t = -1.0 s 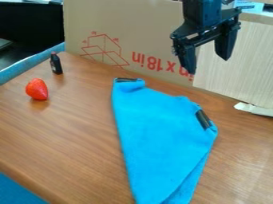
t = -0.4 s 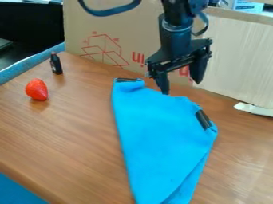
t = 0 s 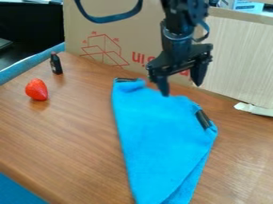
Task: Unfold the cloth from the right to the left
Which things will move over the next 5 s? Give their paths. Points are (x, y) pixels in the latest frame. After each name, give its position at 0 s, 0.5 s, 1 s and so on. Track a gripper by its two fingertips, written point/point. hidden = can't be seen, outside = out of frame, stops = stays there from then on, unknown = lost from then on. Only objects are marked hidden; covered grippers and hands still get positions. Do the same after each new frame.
blue cloth: (161, 140) (161, 140) (161, 140) (161, 140) (161, 140) (160, 140) (159, 140) (159, 140) (150, 140) (139, 141) (128, 141)
black robot gripper: (166, 96)/(198, 86) (181, 109)/(213, 100) (182, 115)/(213, 108) (182, 123)/(211, 117) (187, 127)/(208, 124) (196, 129)/(202, 128) (177, 121)/(181, 120) (152, 109)/(156, 108) (117, 109)/(121, 108) (79, 112)/(83, 110) (52, 114)/(55, 113)

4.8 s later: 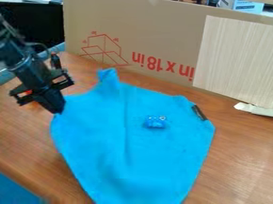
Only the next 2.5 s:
blue cloth: (132, 141) (123, 140) (114, 139) (108, 138) (98, 137) (93, 137)
small blue can: (156, 122) (153, 120) (150, 119) (148, 119) (139, 118) (135, 118)
black robot gripper: (57, 114)/(61, 112) (44, 115)/(48, 113) (33, 115)/(37, 114) (24, 113)/(28, 112) (14, 110)/(19, 109) (4, 107)/(24, 106)

